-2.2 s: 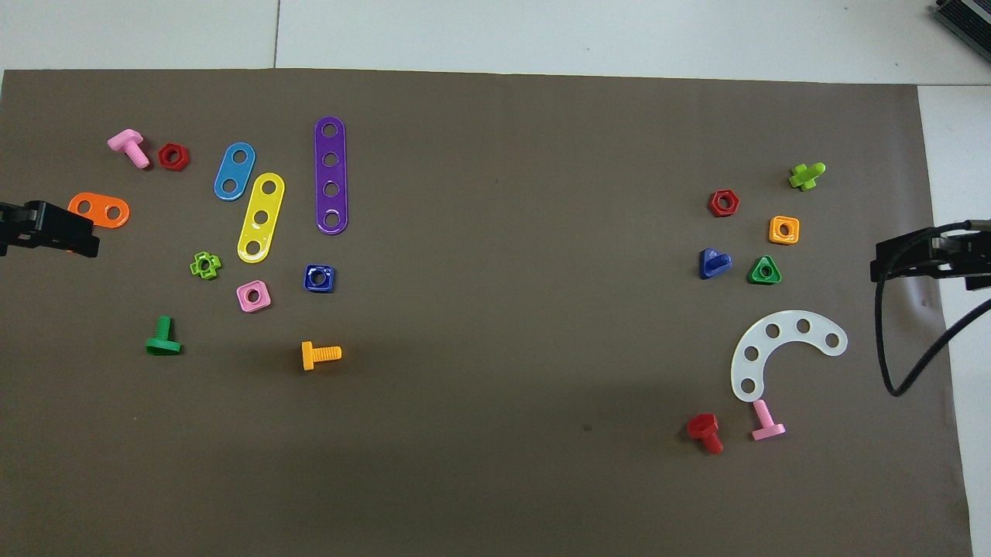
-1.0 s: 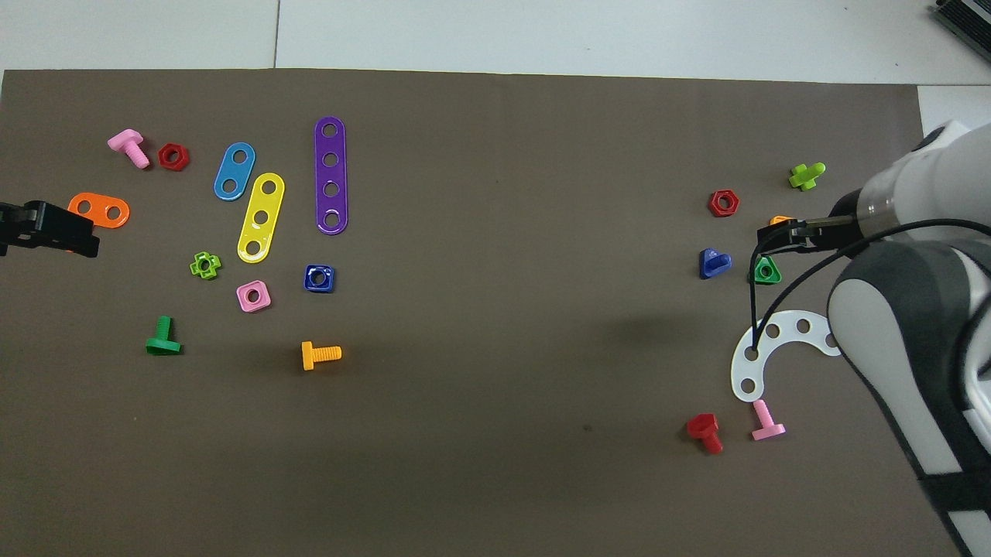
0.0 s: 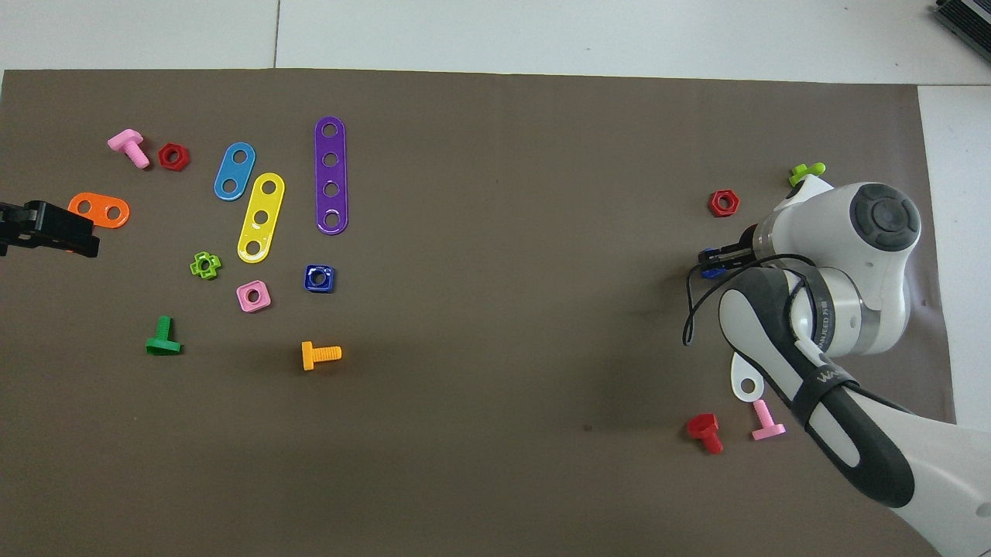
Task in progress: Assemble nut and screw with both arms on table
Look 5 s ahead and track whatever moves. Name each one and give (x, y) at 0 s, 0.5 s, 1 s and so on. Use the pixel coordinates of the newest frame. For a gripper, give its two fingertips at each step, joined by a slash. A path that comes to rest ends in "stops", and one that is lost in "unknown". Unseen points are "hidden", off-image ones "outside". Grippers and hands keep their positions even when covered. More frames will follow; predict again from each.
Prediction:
blue triangular-head screw: (714, 263) (714, 263) (714, 263) (699, 249) (614, 256) hidden hidden hidden hidden (486, 285) (486, 285)
robot's right gripper: (739, 256)/(704, 262) (733, 257)/(705, 262) (724, 260)/(711, 262) (722, 248)/(711, 249) (627, 244)/(614, 243) (522, 277)/(510, 274) (494, 285)/(483, 282) (493, 285)/(476, 281) (519, 277)/(464, 261) (649, 221)/(585, 203) (854, 222)/(779, 205)

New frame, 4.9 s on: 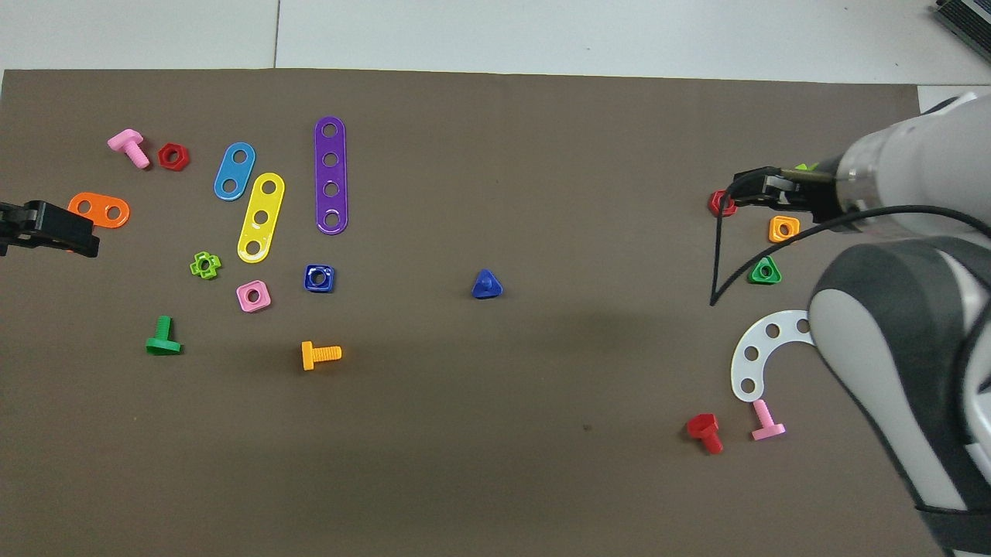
robot's left gripper: (86, 246)/outside (86, 246)/outside (86, 246)/outside (94, 250)/(7, 248) (106, 246)/(19, 243) (116, 240)/(33, 238) (118, 242)/(35, 240) (117, 246)/(34, 244) (141, 236)/(63, 237) (256, 243)/(195, 246) (301, 254)/(241, 256)
robot's right gripper: (814, 212)/(741, 197) outside/(905, 231) (982, 258)/(894, 244) (988, 260)/(901, 248) (982, 266)/(897, 256) stops

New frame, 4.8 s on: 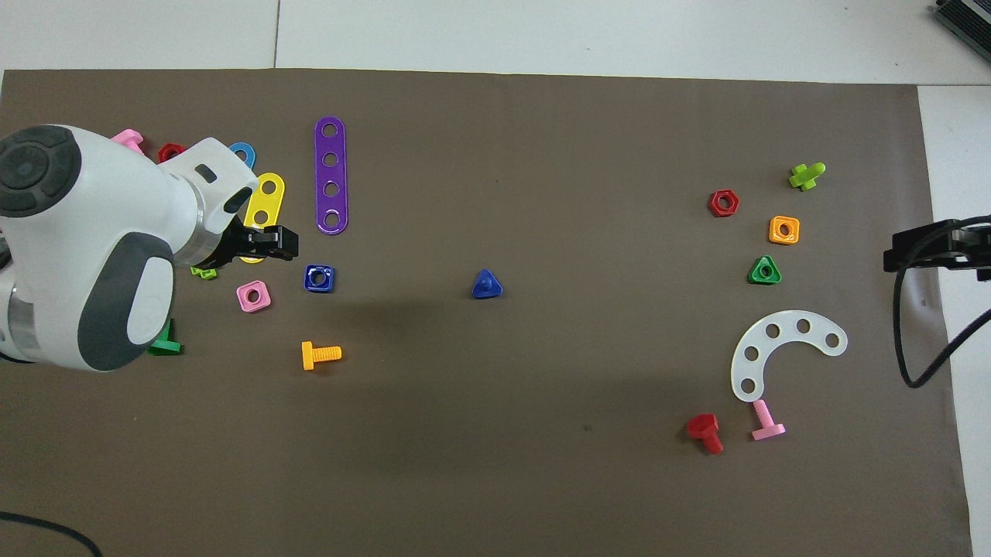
blue square nut: (319, 278) (319, 278) (319, 278) (319, 278) (319, 278) (319, 277) (319, 272) (337, 268) (391, 266) (445, 264) (485, 262)
robot's left gripper: (284, 249)/(228, 251) (318, 263)/(267, 265) (338, 268)/(293, 270) (339, 273)/(296, 273) (339, 276)/(300, 275) (334, 277)/(302, 276) (329, 276)/(304, 276) (332, 259)/(305, 258) (395, 257)/(367, 259) (454, 265)/(425, 267) (483, 259)/(454, 260)

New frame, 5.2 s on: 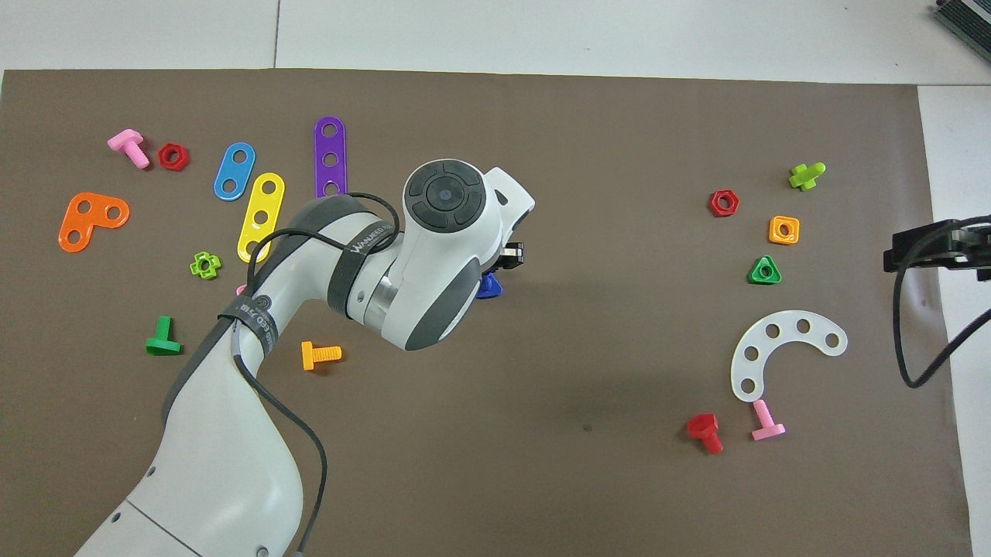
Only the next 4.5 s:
blue square nut: (492, 260) (497, 276) hidden hidden hidden (489, 288) stops
robot's left gripper: (489, 261)/(461, 262) (500, 272)/(472, 273) (500, 283)/(473, 283) (501, 283)/(474, 284) (507, 282)/(468, 283) (501, 272)/(456, 275) (393, 213)/(342, 218) (244, 213)/(181, 213) (155, 226)/(73, 229) (138, 226)/(53, 230)

